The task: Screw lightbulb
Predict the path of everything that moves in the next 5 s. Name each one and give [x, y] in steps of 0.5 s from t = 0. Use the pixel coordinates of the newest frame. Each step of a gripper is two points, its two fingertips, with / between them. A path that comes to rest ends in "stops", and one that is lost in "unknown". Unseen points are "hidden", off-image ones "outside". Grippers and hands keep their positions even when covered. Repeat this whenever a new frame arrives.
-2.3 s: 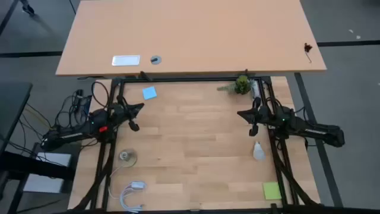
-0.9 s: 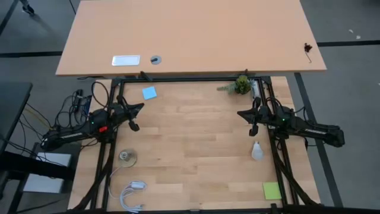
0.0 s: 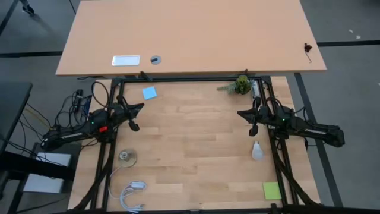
robot's right gripper: [237, 112]/[237, 111] [246, 102]/[246, 102] [234, 105]/[235, 102] [232, 116]/[233, 113] [242, 135]/[246, 132] [248, 140]/[254, 137] [252, 146]/[259, 142] [253, 149]/[260, 146] [243, 149]/[250, 145] [258, 159]/[259, 154] [265, 165]/[265, 165]

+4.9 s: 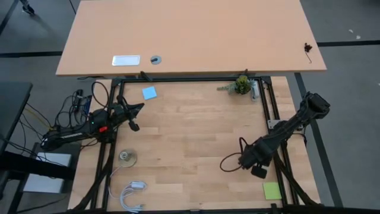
robot's right gripper: [266, 163]/[266, 163] [260, 164]/[260, 164] [242, 154]/[242, 153] [253, 153]/[253, 152] [255, 151]/[256, 150] [230, 139]/[230, 139] [233, 133]/[235, 128] [230, 132]/[234, 127] [242, 127]/[249, 124] [236, 121]/[243, 120] [225, 109]/[225, 109]

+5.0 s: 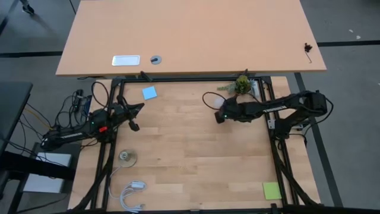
white light bulb: [221, 103] [217, 104] hidden [216, 112] [216, 111] [217, 108] [218, 107] [216, 110] [216, 111] [216, 110] [217, 107]
robot's left gripper: [144, 104]/[144, 104] [144, 104]/[144, 104] [146, 112]/[146, 112] [160, 132]/[160, 132] [147, 151]/[147, 151] [129, 154]/[129, 154] [127, 156]/[128, 161] [126, 153]/[128, 158] [121, 153]/[124, 157] [126, 153]/[127, 155] [138, 149]/[138, 149]
robot's right gripper: [225, 109]/[225, 109] [213, 106]/[215, 105] [209, 115]/[209, 115] [207, 124]/[207, 123] [207, 127]/[207, 126] stops

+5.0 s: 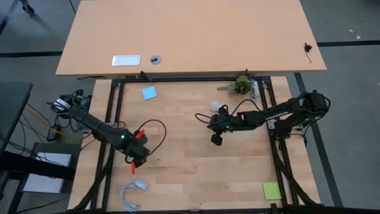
white light bulb: [217, 108] [217, 107] [217, 109] [217, 110] [217, 109] [218, 107] [217, 107] [216, 109] [216, 110] [214, 109] [201, 110]
round lamp socket base: hidden hidden [179, 134] [193, 134] stops
white power cord with switch: [132, 193] [138, 184] [145, 171] [152, 163] stops
robot's left gripper: [136, 149]/[137, 149] [159, 141]/[159, 141] [181, 131]/[181, 131] [193, 131]/[193, 132] [192, 129]/[192, 134] [196, 123]/[196, 129] [193, 128]/[192, 133] [189, 129]/[188, 134] [189, 129]/[188, 134] [190, 128]/[188, 133] [187, 122]/[186, 128]
robot's right gripper: [207, 127]/[207, 126] [212, 123]/[212, 122] [217, 120]/[218, 119] [219, 120]/[219, 119] [219, 120]/[219, 119] [218, 116]/[220, 111] [216, 110]/[220, 102] [221, 113]/[223, 102] [218, 116]/[219, 106] [214, 113]/[215, 106] [203, 114]/[204, 108]

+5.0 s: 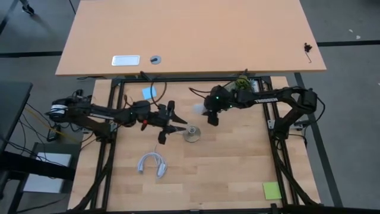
white light bulb: [200, 110] [189, 118] [193, 118] [189, 121] [190, 122] [190, 124] stops
robot's left gripper: [186, 122]/[185, 128] [182, 115]/[182, 121] [187, 114]/[186, 120] [187, 112]/[187, 118] [190, 113]/[190, 119] [191, 111]/[191, 117] [192, 111]/[193, 117] [191, 112]/[192, 117] [190, 113]/[191, 119] [189, 112]/[190, 117] [186, 112]/[186, 117]
robot's right gripper: [201, 114]/[202, 108] [188, 123]/[188, 117] [191, 123]/[192, 117] [187, 126]/[187, 121] [188, 129]/[189, 123] [188, 129]/[189, 123] [188, 130]/[189, 123] stops

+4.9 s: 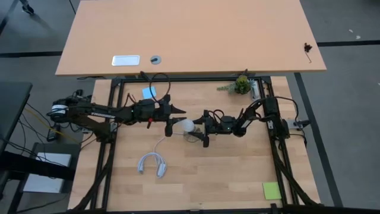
white light bulb: [188, 127] [188, 127] [189, 127] [189, 127] [189, 127] [189, 126] [189, 125] [190, 124] hidden hidden [195, 120]
robot's left gripper: [186, 111]/[186, 117] [182, 110]/[182, 116] [173, 118]/[173, 121] [179, 126]/[179, 127] [183, 127]/[183, 128] [185, 129]/[185, 129] [186, 129]/[186, 130] [186, 129]/[186, 129] [191, 128]/[191, 128] [192, 131]/[192, 132] [192, 132]/[192, 132]
robot's right gripper: [189, 132]/[190, 122] [196, 130]/[197, 120] [197, 125]/[198, 114] [192, 120]/[194, 110] [188, 131]/[187, 119] [186, 128]/[185, 117] [187, 130]/[186, 119] [190, 127]/[189, 118] [190, 126]/[189, 117] [194, 123]/[193, 114] [196, 122]/[196, 112]

